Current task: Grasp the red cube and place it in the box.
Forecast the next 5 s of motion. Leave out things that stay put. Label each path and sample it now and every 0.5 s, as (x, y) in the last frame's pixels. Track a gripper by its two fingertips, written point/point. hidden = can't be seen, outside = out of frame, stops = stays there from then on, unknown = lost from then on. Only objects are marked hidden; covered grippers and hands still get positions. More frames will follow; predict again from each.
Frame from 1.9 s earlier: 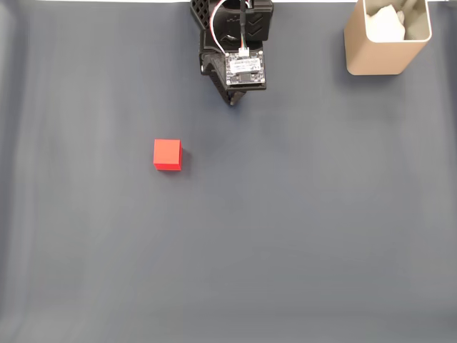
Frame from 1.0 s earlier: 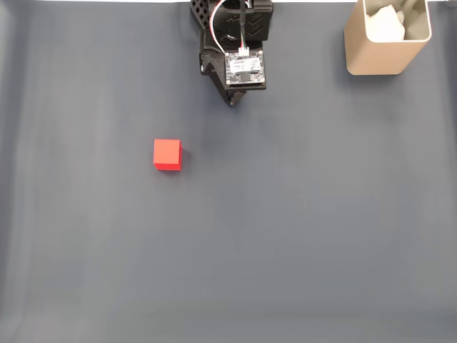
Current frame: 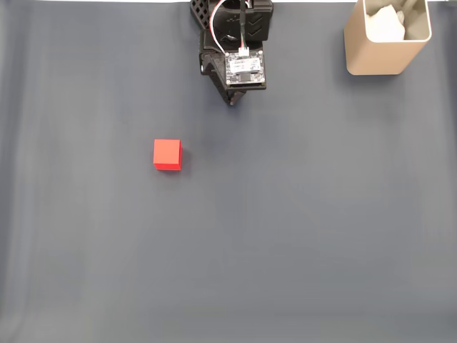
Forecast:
black robot gripper: (229, 104)/(233, 105) (229, 104)/(233, 104) (229, 105)/(232, 106) (219, 123)/(224, 124) (188, 125)/(193, 127) (153, 122)/(162, 128) (132, 124)/(155, 128) (142, 140)/(184, 137) (149, 149)/(206, 145) (152, 153)/(211, 151) (155, 156)/(216, 157)

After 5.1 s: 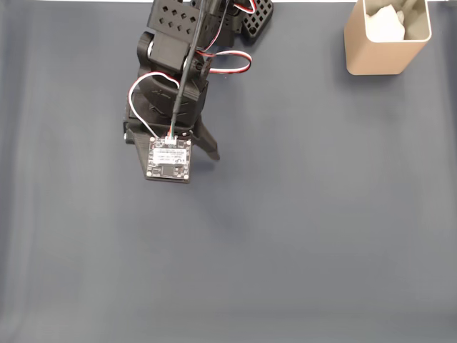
red cube: hidden hidden hidden hidden hidden hidden hidden hidden (339, 99) (352, 75) (373, 33)
black robot gripper: (156, 156)/(217, 159) (152, 153)/(215, 156) (151, 153)/(214, 157) (154, 154)/(216, 158) (157, 154)/(214, 159) (156, 154)/(181, 156) (162, 155)/(189, 157) (228, 138)/(258, 126) (294, 120)/(327, 94) (337, 87)/(365, 60) (365, 44)/(381, 23)

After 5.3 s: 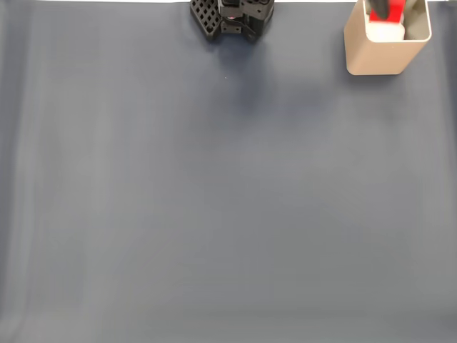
red cube: (386, 9) (399, 4) (411, 1) (412, 1) (411, 1) (411, 1) (401, 10) (389, 21) (380, 30) (377, 34) (377, 34)
black robot gripper: (382, 19)/(391, 1) (397, 12)/(402, 1) (411, 4)/(413, 0) (412, 3)/(414, 0) (411, 4)/(414, 0) (410, 5)/(413, 0) (408, 8)/(412, 0) (406, 12)/(411, 0) (408, 17)/(413, 0) (415, 22)/(418, 0) (416, 23)/(418, 0)

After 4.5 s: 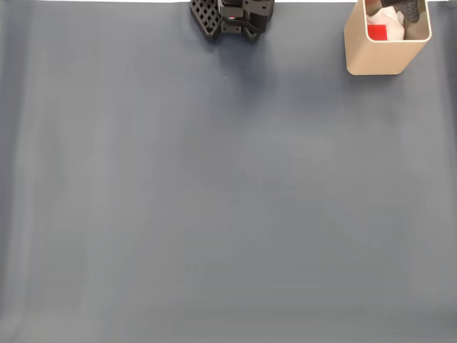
black robot gripper: (415, 22)/(418, 0) (416, 23)/(418, 0) (411, 33)/(414, 19) (387, 72)/(391, 67) (358, 111)/(364, 106) (298, 141)/(306, 138) (238, 162)/(246, 161) (218, 154)/(224, 156) (225, 143)/(231, 144) (229, 134)/(234, 135) (231, 118)/(235, 119)

